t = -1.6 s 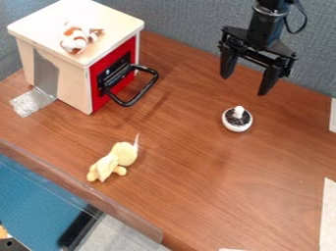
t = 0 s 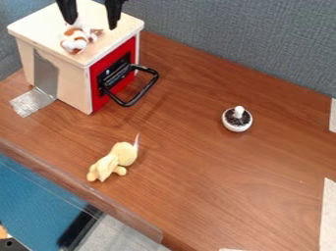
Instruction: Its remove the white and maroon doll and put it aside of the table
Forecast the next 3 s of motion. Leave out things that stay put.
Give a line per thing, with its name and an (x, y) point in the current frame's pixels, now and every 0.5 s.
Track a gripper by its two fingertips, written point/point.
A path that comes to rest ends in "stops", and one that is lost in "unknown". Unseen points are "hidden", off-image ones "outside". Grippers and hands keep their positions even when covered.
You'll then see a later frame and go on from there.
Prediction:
white and maroon plush doll: (79, 37) (76, 36) (83, 37) (106, 39) (148, 77) (196, 162) (196, 201)
black robot gripper: (71, 24)/(112, 29) (62, 30)/(102, 39) (62, 45)/(98, 52) (88, 48)/(116, 54) (129, 84)/(158, 92) (177, 169)/(206, 180) (178, 206)/(206, 219)

